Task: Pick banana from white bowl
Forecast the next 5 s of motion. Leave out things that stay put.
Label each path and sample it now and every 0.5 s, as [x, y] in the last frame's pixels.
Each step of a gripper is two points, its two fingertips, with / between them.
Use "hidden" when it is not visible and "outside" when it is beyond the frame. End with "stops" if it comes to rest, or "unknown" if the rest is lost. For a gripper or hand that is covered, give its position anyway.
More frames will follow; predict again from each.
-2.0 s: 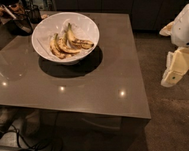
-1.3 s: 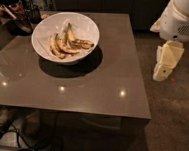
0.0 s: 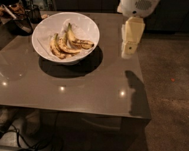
robot gripper: [126, 57]/[118, 11] [111, 48]/[103, 4] [105, 45]/[98, 2] [94, 33]/[91, 1] [89, 31]/[88, 4] [84, 32]/[85, 8] [79, 37]/[82, 14] [76, 41]/[79, 19] [75, 44]/[78, 22] [75, 45]/[77, 23] [73, 46]/[76, 24]

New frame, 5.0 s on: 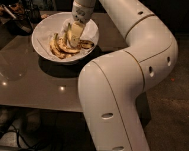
robot gripper: [73, 46]/[76, 24] [73, 47]/[76, 26] [74, 48]/[76, 29] [75, 48]/[77, 33] [76, 47]/[77, 36] [76, 45]/[77, 37] [76, 43]/[78, 37] [78, 37]/[78, 35] [78, 37]/[79, 35] [78, 37]/[79, 35] [78, 40]/[79, 31]

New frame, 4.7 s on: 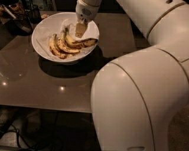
robot gripper: [78, 37]/[79, 35] [77, 42]/[79, 29] [76, 44]/[78, 26] [75, 45]/[77, 25] [74, 46]/[76, 24] [73, 45]/[75, 24] [71, 45]/[74, 24] [71, 45]/[74, 25] [72, 45]/[74, 26] [72, 45]/[74, 27] [72, 47]/[74, 30]

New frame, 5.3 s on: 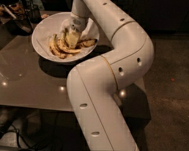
large spotted banana: [78, 42] [78, 42] [78, 42] [79, 39] [79, 37] [79, 37] [79, 37] [79, 36] [78, 36] [78, 37] [79, 39]
robot gripper: [72, 48]/[74, 33] [72, 48]/[74, 37] [71, 48]/[74, 38] [72, 46]/[74, 36] [73, 44]/[75, 35] [73, 43]/[75, 34] [72, 43]/[74, 34] [71, 43]/[73, 33] [70, 42]/[72, 32] [70, 42]/[73, 32] [71, 44]/[73, 34]

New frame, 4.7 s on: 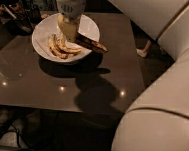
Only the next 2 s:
large spotted banana: [79, 37] [79, 40] [78, 42] [74, 44] [66, 46]
robot gripper: [71, 42]/[73, 32] [71, 45]/[73, 35] [70, 47]/[72, 36] [66, 49]/[68, 38] [59, 52]/[62, 40]

